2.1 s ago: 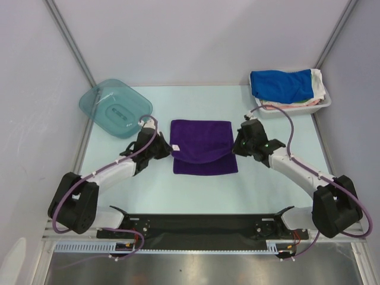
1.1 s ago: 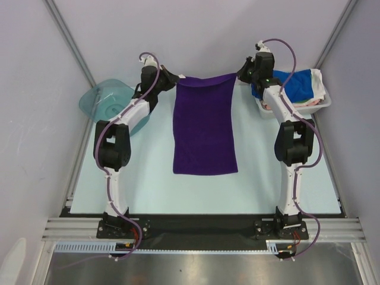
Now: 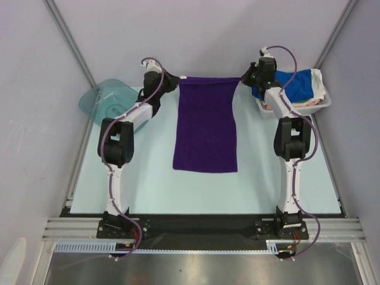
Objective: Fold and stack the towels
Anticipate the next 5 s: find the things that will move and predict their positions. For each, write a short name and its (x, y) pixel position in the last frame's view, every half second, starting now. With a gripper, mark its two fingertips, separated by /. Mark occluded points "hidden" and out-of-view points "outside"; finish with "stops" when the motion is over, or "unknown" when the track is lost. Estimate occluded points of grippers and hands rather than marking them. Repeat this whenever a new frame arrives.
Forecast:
purple towel: (207, 125) (206, 136) (206, 141) (206, 142) (206, 144) (206, 146) (206, 147) (206, 148) stops
robot's left gripper: (179, 78)/(179, 78) (176, 105)/(176, 105) (177, 133)/(177, 133) (175, 143)/(175, 143) (173, 150)/(173, 150) (172, 156)/(172, 156) (172, 162)/(172, 162) (171, 159)/(171, 159) (171, 167)/(171, 167) (168, 161)/(173, 159) (175, 123)/(180, 122)
robot's right gripper: (242, 78)/(242, 78) (242, 100)/(242, 100) (238, 133)/(238, 133) (238, 146)/(238, 146) (241, 152)/(241, 152) (241, 160)/(241, 160) (240, 165)/(240, 165) (241, 163)/(241, 163) (242, 172)/(242, 172) (239, 166)/(246, 168) (238, 125)/(244, 127)

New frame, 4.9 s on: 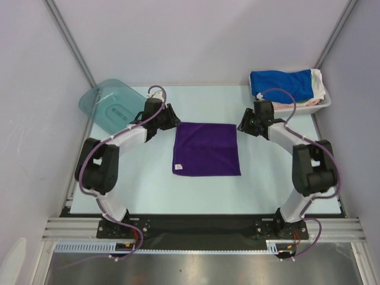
purple towel: (207, 150) (207, 150) (207, 150) (206, 149) (205, 145) (206, 136) (205, 138) (205, 144) stops
robot's left gripper: (175, 123)/(180, 121) (174, 125)/(180, 124) (176, 124)/(182, 123) (179, 124)/(182, 124) (178, 119)/(178, 119) (178, 107)/(178, 107) (175, 114)/(175, 114) (176, 130)/(176, 130) (174, 138)/(174, 138) (174, 144)/(176, 144) (169, 140)/(172, 140)
robot's right gripper: (239, 129)/(245, 131) (234, 123)/(240, 125) (231, 124)/(237, 125) (233, 124)/(236, 125) (235, 122)/(235, 122) (237, 108)/(237, 108) (238, 113)/(238, 113) (239, 126)/(239, 126) (238, 137)/(238, 137) (236, 144)/(240, 145) (236, 142)/(243, 144)

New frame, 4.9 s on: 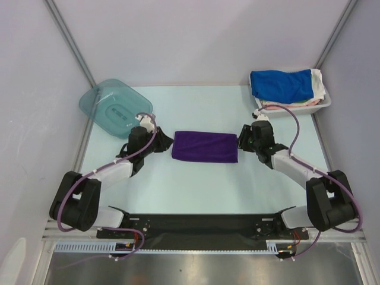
purple towel: (205, 147) (205, 147) (205, 147) (214, 140) (227, 117) (240, 93) (254, 78) (269, 67) (276, 74) (278, 84) (278, 85)
robot's left gripper: (170, 140)/(173, 140) (172, 147)/(175, 146) (172, 141)/(175, 140) (168, 128)/(171, 128) (168, 134)/(171, 134) (166, 135)/(169, 135) (167, 136)/(170, 136) stops
robot's right gripper: (236, 142)/(243, 143) (232, 146)/(241, 148) (230, 148)/(232, 148) (241, 128)/(241, 128) (245, 101)/(245, 101) (253, 66)/(253, 66) (268, 61)/(268, 61) (286, 45)/(286, 45) (302, 57)/(302, 57) (301, 73)/(318, 75) (288, 61)/(308, 67)

